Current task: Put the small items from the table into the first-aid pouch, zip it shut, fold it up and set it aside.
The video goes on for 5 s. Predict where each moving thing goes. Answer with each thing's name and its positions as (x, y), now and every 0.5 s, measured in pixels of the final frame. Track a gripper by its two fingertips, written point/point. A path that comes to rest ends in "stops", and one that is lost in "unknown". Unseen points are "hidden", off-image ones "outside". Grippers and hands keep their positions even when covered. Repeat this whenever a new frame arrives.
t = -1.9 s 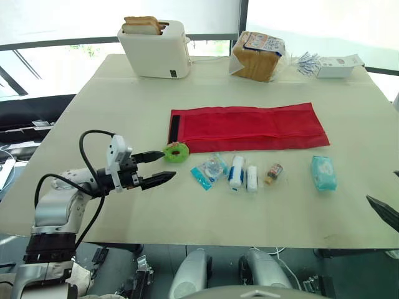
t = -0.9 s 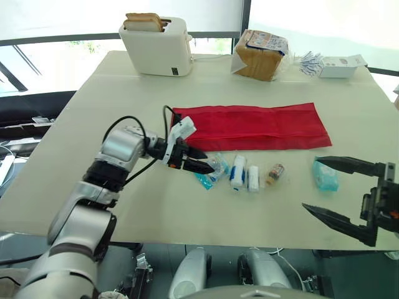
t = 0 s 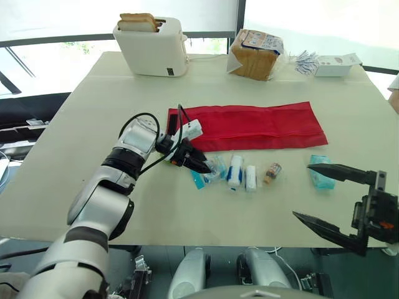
green donut zipper charm: (173, 152) (173, 152) (173, 152) (173, 152) (172, 152) (171, 152) (173, 154) (179, 156) (185, 159) (187, 161) (186, 163)
clear and blue plastic packet: (209, 171) (214, 161) (219, 150) (226, 144) (245, 156) (264, 167) (270, 169) (256, 155) (243, 141) (231, 139) (220, 143)
left gripper: (208, 162)/(212, 172) (212, 153)/(215, 161) (216, 145)/(217, 149) (217, 137)/(218, 140) (205, 132)/(210, 140) (194, 126)/(202, 139) (190, 125)/(199, 139) (197, 128)/(203, 138) (203, 131)/(207, 137) (205, 134)/(208, 138) (204, 136)/(207, 140)
right gripper: (307, 166)/(292, 212) (276, 158)/(266, 188) (246, 149)/(239, 164) (226, 144)/(222, 147) (246, 155)/(244, 159) (266, 166)/(267, 171) (272, 167)/(274, 172) (260, 153)/(260, 157) (247, 139)/(246, 142) (235, 136)/(233, 139) (223, 140)/(221, 143)

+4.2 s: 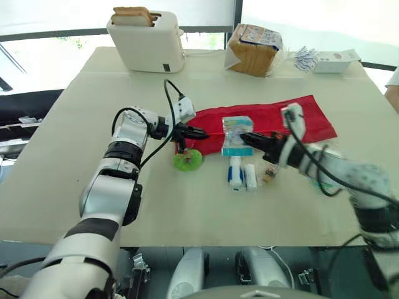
red first-aid pouch: (252, 127) (249, 126) (245, 125) (241, 124) (238, 125) (239, 123) (243, 123) (242, 124) (239, 124) (237, 123) (234, 125)
green donut zipper charm: (188, 160) (186, 162) (185, 164) (184, 166) (183, 168) (181, 164) (185, 166) (186, 168) (185, 169) stops
clear and blue plastic packet: (238, 136) (227, 140) (215, 145) (204, 149) (199, 146) (198, 143) (201, 146) (198, 145) (193, 141) (191, 140) (188, 135)
white bandage roll with blue label: (235, 172) (232, 172) (229, 172) (226, 172) (226, 170) (227, 170) (227, 171) (225, 170) (221, 168) (219, 169) (215, 169)
left gripper: (206, 132)/(209, 136) (205, 135)/(208, 139) (204, 137)/(206, 141) (203, 140)/(205, 144) (199, 143)/(202, 148) (199, 141)/(201, 145) (201, 138)/(204, 142) (201, 139)/(203, 143) (199, 140)/(201, 144) (197, 140)/(200, 144) (195, 139)/(198, 143)
right gripper: (242, 134)/(240, 136) (230, 138)/(228, 140) (218, 141)/(216, 144) (206, 145)/(204, 148) (206, 141)/(204, 145) (223, 141)/(219, 144) (208, 146)/(205, 149) (206, 147)/(203, 150) (202, 143)/(200, 146) (197, 146)/(195, 149) (191, 145)/(188, 149)

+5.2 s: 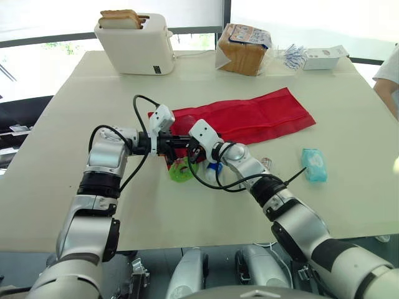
red first-aid pouch: (233, 126) (235, 126) (233, 127) (232, 128) (234, 129) (235, 129) (236, 130) (235, 131) (234, 133) (235, 133) (237, 136)
green donut zipper charm: (183, 169) (183, 169) (183, 165) (183, 163) (183, 163) (183, 163) (183, 163) (179, 163) (176, 164) (175, 164) (174, 167)
white bandage roll with blue label: (214, 169) (225, 172) (232, 172) (233, 171) (234, 171) (235, 172) (236, 172) (236, 172) (235, 171) (237, 169) (235, 159)
small white gauze roll: (243, 178) (244, 178) (249, 179) (251, 179) (252, 180) (254, 180) (254, 180) (253, 180) (252, 180) stops
wrapped tan bandage roll: (265, 169) (265, 170) (270, 171) (272, 172) (273, 172) (275, 173) (276, 173) hidden hidden hidden (267, 173)
left gripper: (194, 138)/(196, 143) (193, 140)/(196, 144) (190, 139)/(194, 142) (190, 129)/(196, 142) (201, 125)/(207, 141) (218, 129)/(222, 137) (227, 131)/(229, 135) (224, 132)/(227, 135) (222, 132)/(224, 136) (224, 132)/(226, 136) (226, 134)/(228, 138)
right gripper: (190, 143)/(186, 146) (209, 133)/(200, 151) (264, 130)/(249, 157) (337, 141)/(315, 173) (372, 148)/(347, 184) (383, 146)/(358, 185) (365, 147)/(341, 184) (303, 152)/(282, 178) (240, 156)/(222, 171) (240, 163)/(232, 173) (239, 154)/(233, 161)

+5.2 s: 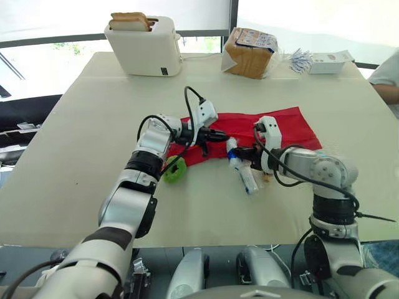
white bandage roll with blue label: (233, 153) (229, 143) (230, 145) (231, 143) (227, 134) (225, 131) (228, 131) stops
left gripper: (227, 135)/(229, 138) (226, 138)/(228, 142) (224, 140)/(227, 144) (224, 140)/(227, 145) (224, 140)/(227, 144) (224, 141)/(227, 144) (226, 143)/(229, 146) stops
right gripper: (236, 148)/(231, 151) (233, 136)/(229, 141) (234, 138)/(230, 141) (235, 153)/(230, 157) (234, 143)/(230, 146) (276, 136)/(264, 155) (363, 158)/(342, 190) (348, 174)/(322, 200) (263, 175)/(239, 188) (252, 179)/(242, 185) (249, 174)/(245, 177)

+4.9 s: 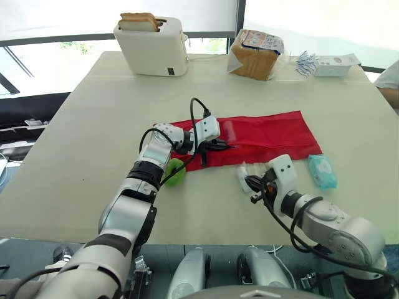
red first-aid pouch: (239, 141) (239, 141) (239, 141) (239, 142) (239, 142) (237, 143) (233, 145) (231, 146) (233, 145) (236, 143) (239, 143)
green donut zipper charm: (175, 172) (175, 173) (175, 173) (175, 174) (176, 175) (176, 180) (176, 187) (176, 188) (177, 187) (179, 184) (180, 181)
white bandage roll with blue label: (230, 133) (230, 133) (230, 133) (230, 133) (230, 133) (227, 134) (223, 136) (222, 137) (224, 136) (228, 135) (231, 135)
small white gauze roll: (244, 179) (247, 178) (246, 176) (250, 162) (251, 156) (247, 150) (239, 141) (234, 137) (236, 136) (242, 134) (246, 133)
wrapped tan bandage roll: hidden hidden hidden hidden hidden hidden (268, 172) hidden (272, 174) (278, 175) (283, 176)
right gripper: (249, 176)/(244, 178) (252, 167)/(248, 170) (254, 177)/(240, 184) (257, 165)/(246, 168) (258, 159)/(248, 161) (253, 153)/(244, 154) (244, 145)/(238, 148) (238, 145)/(234, 148) (240, 147)/(236, 150) (250, 148)/(244, 150) (273, 154)/(264, 163)

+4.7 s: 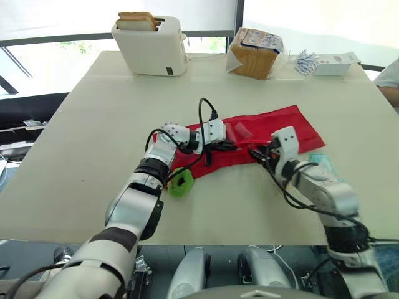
red first-aid pouch: (238, 143) (240, 143) (242, 143) (244, 143) (246, 145) (246, 145) (246, 145) (241, 143) (244, 146) (247, 151) (249, 154)
green donut zipper charm: (180, 182) (180, 181) (179, 179) (181, 179) (182, 180) (181, 181) (182, 182) (190, 195) (194, 201) (196, 204) (197, 204)
white bandage roll with blue label: (230, 135) (231, 135) (233, 136) (234, 136) (235, 137) (235, 137) (235, 137) (232, 135) (234, 138) (238, 143) (241, 146)
small white gauze roll: (245, 133) (246, 134) (247, 135) (249, 136) (250, 136) (250, 136) (250, 136) (245, 131) (246, 134) (249, 138) (251, 143)
wrapped tan bandage roll: (282, 176) (283, 175) (285, 175) (286, 176) (287, 176) (289, 175) (271, 159) (264, 150) (264, 151) (264, 156) (269, 162)
left gripper: (234, 145)/(238, 148) (235, 145)/(239, 149) (237, 145)/(240, 149) (239, 145)/(242, 148) (240, 146)/(243, 149) (239, 146)/(242, 150) (240, 146)/(243, 149) (239, 146)/(242, 151) (242, 149)/(245, 154) (246, 152)/(250, 158) (249, 156)/(252, 161)
right gripper: (255, 148)/(249, 150) (286, 158)/(274, 171) (316, 169)/(300, 193) (309, 153)/(292, 173) (297, 166)/(272, 170) (291, 171)/(279, 179) (276, 159)/(266, 164) (269, 147)/(259, 151) (268, 147)/(259, 151) (268, 152)/(259, 157) (273, 158)/(264, 163)

